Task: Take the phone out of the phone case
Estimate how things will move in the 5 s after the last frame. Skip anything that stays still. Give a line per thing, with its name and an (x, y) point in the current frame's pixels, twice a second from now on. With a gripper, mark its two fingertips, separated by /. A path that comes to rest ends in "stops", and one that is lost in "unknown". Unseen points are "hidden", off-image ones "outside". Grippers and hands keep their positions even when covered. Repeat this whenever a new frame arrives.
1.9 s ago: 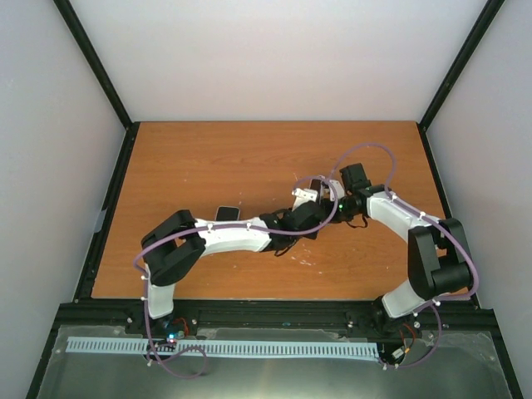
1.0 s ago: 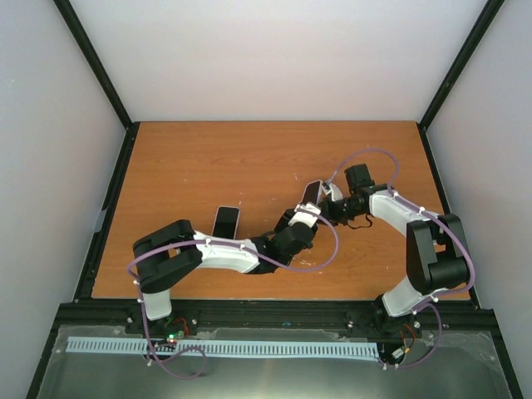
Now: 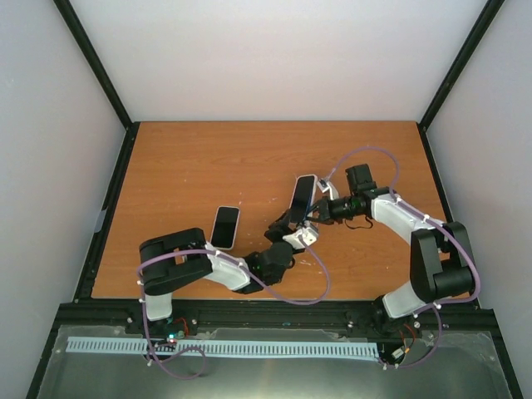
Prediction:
blue phone with black screen: (302, 199) (296, 199) (292, 203) (290, 213) (287, 218) (288, 219) (296, 209) (306, 197) (310, 197) (314, 195) (317, 190)
translucent white phone case: (302, 199) (296, 199) (292, 203) (290, 213) (287, 218) (288, 219) (296, 209) (306, 197) (310, 197) (314, 195) (317, 190)
robot's left gripper: (288, 209)/(300, 219) (286, 208)/(294, 218) (286, 214)/(293, 224) (285, 225)/(292, 236) (281, 228)/(288, 238) (264, 215)/(276, 226) (248, 211)/(268, 212) (275, 212)/(280, 217) (284, 198)/(290, 205) (287, 175)/(312, 184) (298, 180)/(323, 189)
robot's right gripper: (302, 217)/(303, 218) (298, 218)/(299, 218) (296, 223)/(297, 224) (296, 235)/(297, 236) (294, 237)/(295, 237) (296, 236)/(297, 236) (302, 227)/(303, 227) (308, 209)/(308, 209) (311, 217)/(311, 217) (317, 210)/(318, 210) (320, 209)/(321, 208)

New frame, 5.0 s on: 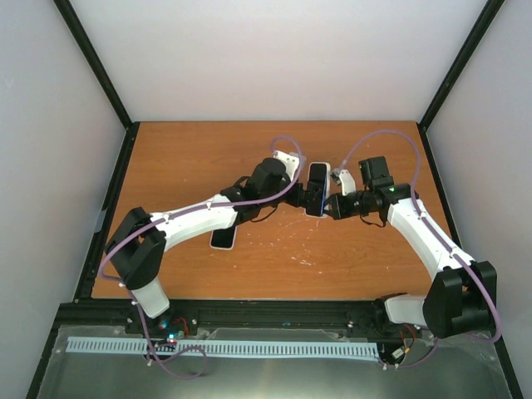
blue phone with black screen: (318, 190) (318, 190) (320, 191) (320, 196) (313, 206) (307, 208) (311, 205) (312, 204) (314, 204) (316, 208) (314, 210)
translucent white phone case: (318, 190) (318, 190) (320, 191) (320, 196) (314, 206) (308, 208) (312, 205) (313, 204) (315, 204) (316, 208) (314, 210)
robot's left gripper: (299, 180)/(323, 189) (306, 185)/(329, 195) (305, 187)/(327, 193) (315, 189)/(327, 191) (304, 198)/(321, 199) (287, 204)/(310, 205) (298, 203)/(318, 204) (298, 206)/(318, 206) (301, 207)/(319, 205) (303, 211)/(319, 209) (299, 213)/(315, 211)
robot's right gripper: (320, 209)/(321, 208) (320, 208)/(322, 208) (321, 209)/(323, 209) (321, 211)/(323, 210) (316, 219)/(318, 219) (313, 218)/(315, 218) (316, 217)/(318, 216) (317, 216)/(319, 216) (320, 216)/(322, 215) stops

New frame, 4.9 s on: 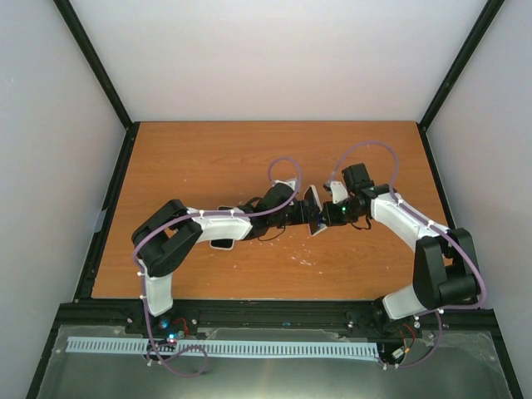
blue phone with black screen: (314, 210) (310, 206) (310, 200) (313, 205) (314, 208) (313, 207) (313, 206) (314, 204) (315, 202) (315, 204) (295, 197)
translucent white phone case: (315, 210) (311, 206) (311, 200) (314, 205) (316, 208) (315, 207) (314, 206) (316, 204) (317, 202) (317, 203) (318, 207)
robot's left gripper: (300, 212)/(316, 210) (297, 215)/(312, 213) (268, 224)/(285, 221) (296, 214)/(315, 216) (301, 215)/(319, 220) (307, 216)/(325, 222) (300, 215)/(317, 218) (300, 205)/(317, 210) (305, 202)/(313, 207) (309, 205)/(312, 206) (288, 200)/(290, 200)

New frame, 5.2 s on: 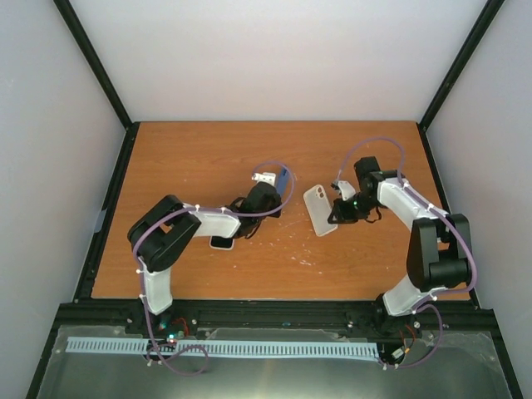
blue phone with black screen: (279, 190) (281, 193) (296, 202) stops
translucent white phone case: (320, 210) (334, 213) stops
phone in pale pink case: (224, 228) (224, 228) (224, 228) (224, 228) (224, 228) (224, 228) (224, 228) (224, 228) (224, 228) (230, 217) (251, 189)
robot's left gripper: (275, 195)/(277, 196) (273, 195)/(275, 196) (286, 203)/(287, 204) (298, 217)/(306, 223) (289, 213)/(314, 230) (211, 188)/(241, 188) (209, 210)/(238, 212) (211, 219)/(239, 221) (213, 215)/(239, 218) (216, 215)/(238, 218) (245, 166)/(266, 163)
robot's right gripper: (330, 222)/(331, 222) (341, 225)/(345, 226) (357, 208)/(376, 211) (362, 203)/(380, 205) (360, 199)/(377, 201) (352, 198)/(364, 191) (347, 204)/(359, 198) (347, 204)/(359, 198) (347, 204)/(359, 198) (347, 205)/(359, 198) (313, 214)/(322, 202)

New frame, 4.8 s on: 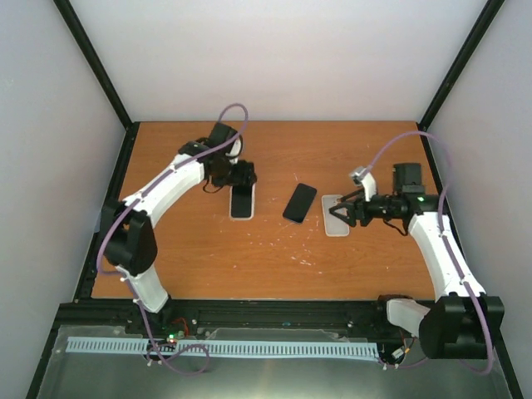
phone in pale pink case: (242, 196) (270, 174) (269, 169) (268, 168) (267, 167) (275, 161) (278, 168) (278, 181) (278, 186) (276, 190) (274, 191)
robot's left gripper: (234, 182)/(256, 180) (260, 160)/(280, 156) (258, 154)/(277, 148) (257, 156)/(276, 150) (254, 155)/(276, 149) (246, 156)/(268, 154) (260, 181)/(266, 188) (268, 184)/(267, 191) (271, 175)/(270, 181) (271, 186)/(269, 188) (271, 189)/(269, 190)
robot's right gripper: (330, 211)/(341, 201) (282, 213)/(289, 200) (277, 200)/(282, 195) (277, 193)/(279, 191) (278, 190)/(280, 189) (288, 181)/(290, 181) (294, 194)/(295, 193) (296, 207)/(297, 206) (296, 209)/(297, 208) (294, 213)/(294, 211) (292, 219)/(292, 217)

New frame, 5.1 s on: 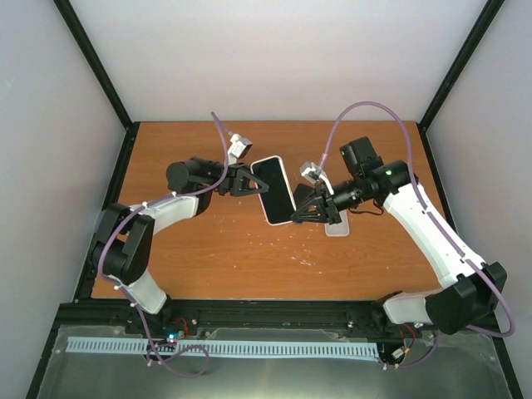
phone in pale pink case: (274, 190) (275, 186) (276, 182) (271, 171) (269, 159) (269, 158) (266, 159) (264, 154) (270, 153) (285, 158) (287, 158)
robot's left gripper: (271, 188)/(269, 189) (272, 179)/(271, 179) (273, 176)/(271, 177) (263, 165)/(262, 167) (262, 157)/(262, 158) (262, 156)/(261, 157) (261, 158)/(260, 159) (262, 152)/(260, 154) (269, 148)/(268, 149) (286, 149)/(284, 149) (286, 146)/(285, 146)
robot's right gripper: (292, 218)/(291, 216) (290, 213)/(290, 209) (289, 217)/(288, 205) (310, 200)/(309, 185) (308, 183)/(306, 175) (302, 178)/(301, 172) (298, 180)/(298, 178) (293, 182)/(292, 180) (293, 189)/(292, 186) (287, 200)/(287, 198) (290, 195)/(290, 194)

